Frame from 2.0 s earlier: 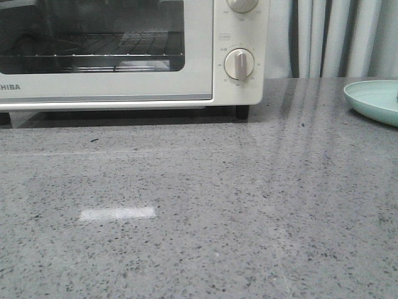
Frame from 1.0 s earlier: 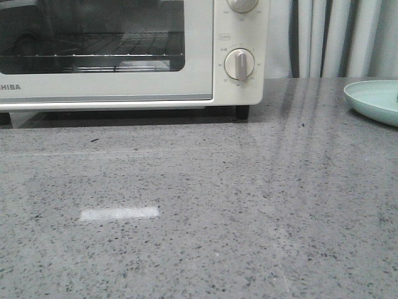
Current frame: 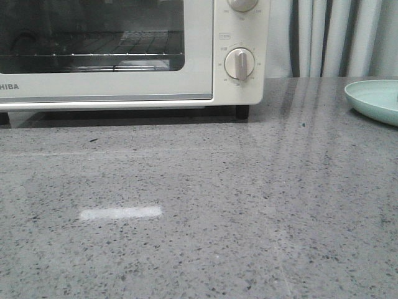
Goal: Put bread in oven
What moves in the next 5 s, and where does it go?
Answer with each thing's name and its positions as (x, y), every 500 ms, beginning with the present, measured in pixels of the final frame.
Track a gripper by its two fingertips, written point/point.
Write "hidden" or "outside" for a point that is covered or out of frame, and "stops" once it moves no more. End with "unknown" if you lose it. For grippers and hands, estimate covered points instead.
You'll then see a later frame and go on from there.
toaster oven door: (106, 50) (106, 50) (106, 50) (106, 50) (106, 50) (106, 83) (107, 125) (107, 133) stops

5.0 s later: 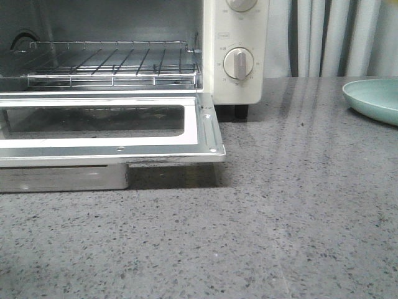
golden croissant: hidden hidden (59, 44) (70, 31) (75, 45) stops
right gripper: outside outside (39, 42)/(98, 67) (54, 31)/(105, 54) (83, 55)/(150, 33) (68, 19)/(129, 6) outside outside outside outside outside

